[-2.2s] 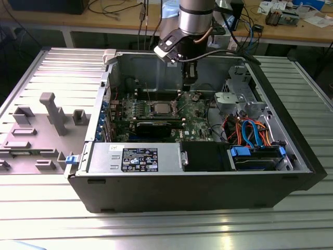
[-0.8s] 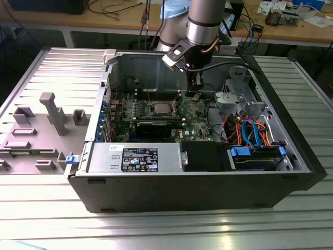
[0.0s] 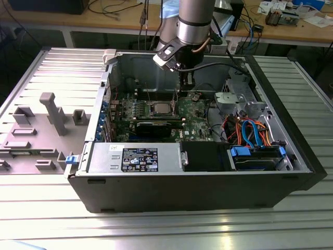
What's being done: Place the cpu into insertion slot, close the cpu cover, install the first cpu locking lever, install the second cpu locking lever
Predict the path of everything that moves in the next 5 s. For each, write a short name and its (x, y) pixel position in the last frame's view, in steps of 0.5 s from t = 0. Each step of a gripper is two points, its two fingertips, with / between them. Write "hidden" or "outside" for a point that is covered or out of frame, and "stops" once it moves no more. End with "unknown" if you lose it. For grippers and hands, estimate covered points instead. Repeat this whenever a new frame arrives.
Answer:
metal CPU socket cover: (173, 101) (169, 104) (162, 108) stops
thin metal CPU locking lever: (177, 105) (174, 106) (171, 106) (171, 106) (171, 106) (170, 107) (170, 107) (170, 107) (170, 107) (168, 108) (166, 110)
gripper: (183, 96)/(183, 96) (177, 96)/(177, 96) (171, 98)/(171, 98) (164, 100)/(164, 100) (159, 102)/(159, 102) (159, 104)/(159, 104) (158, 107)/(158, 107) stops

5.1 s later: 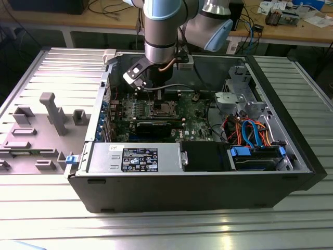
gripper: (158, 109)/(158, 108) (158, 107)/(158, 107) (160, 106)/(160, 106) (162, 102)/(162, 102) stops

